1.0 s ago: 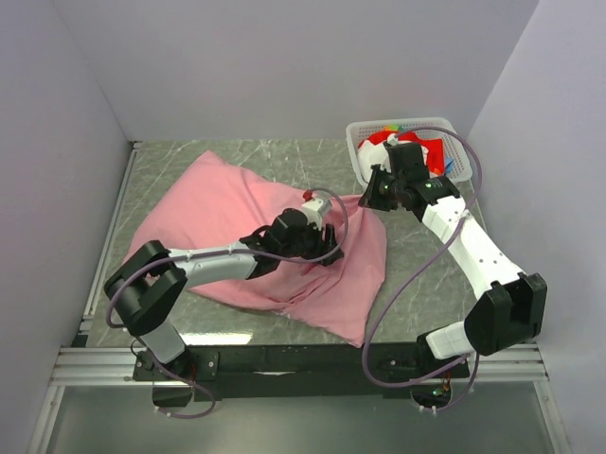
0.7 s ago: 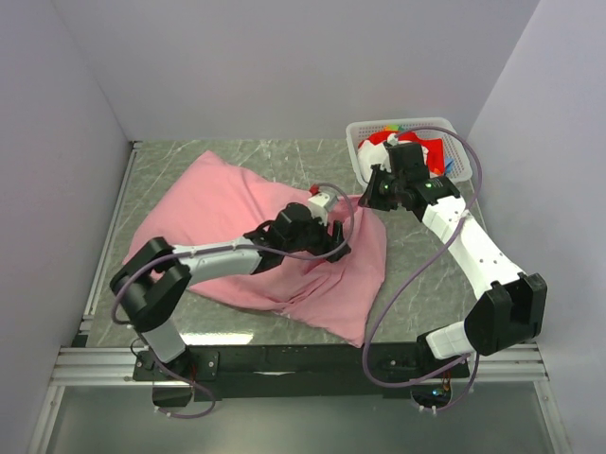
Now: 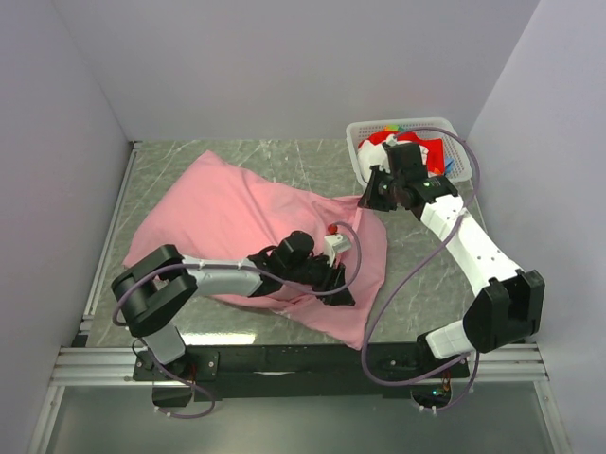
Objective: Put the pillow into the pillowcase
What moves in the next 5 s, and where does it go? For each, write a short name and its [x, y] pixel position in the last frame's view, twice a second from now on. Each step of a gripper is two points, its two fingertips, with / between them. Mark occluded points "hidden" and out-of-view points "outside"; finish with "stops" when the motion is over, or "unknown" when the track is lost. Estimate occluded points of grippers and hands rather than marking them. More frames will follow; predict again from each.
robot's left gripper: [349, 295]/[355, 304] [335, 295]/[336, 296] [313, 304]/[325, 314] [309, 251]/[332, 257] [280, 292]/[282, 292] [264, 306]/[277, 307] [259, 306]/[271, 304] [266, 314]/[266, 314] [260, 320]/[270, 319] [298, 297]/[307, 300] [302, 300]/[307, 302]
robot's right gripper: [360, 203]/[360, 203] [355, 206]/[355, 206] [340, 211]/[340, 211] [344, 202]/[356, 205] [318, 212]/[339, 213] [317, 210]/[328, 210] [335, 188]/[335, 188] [345, 185]/[345, 185] [329, 171]/[351, 175] [342, 248]/[352, 250] [328, 280]/[340, 282]

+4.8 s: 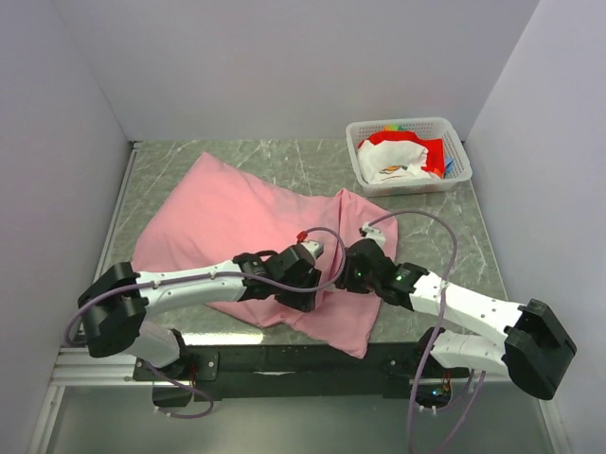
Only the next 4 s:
robot's left gripper: [299, 301]/[313, 306] [300, 295]/[300, 295] [297, 295]/[297, 295] [300, 294]/[300, 294] [306, 300]/[306, 300] [306, 310]/[312, 311] [287, 308]/[309, 311] [263, 283]/[292, 281] [246, 250]/[277, 247]
robot's right gripper: [334, 279]/[345, 281] [322, 287]/[331, 288] [309, 288]/[320, 289] [308, 294]/[308, 294] [327, 298]/[327, 298] [324, 292]/[324, 292] [308, 296]/[308, 296] [297, 294]/[325, 295] [337, 248]/[366, 251]

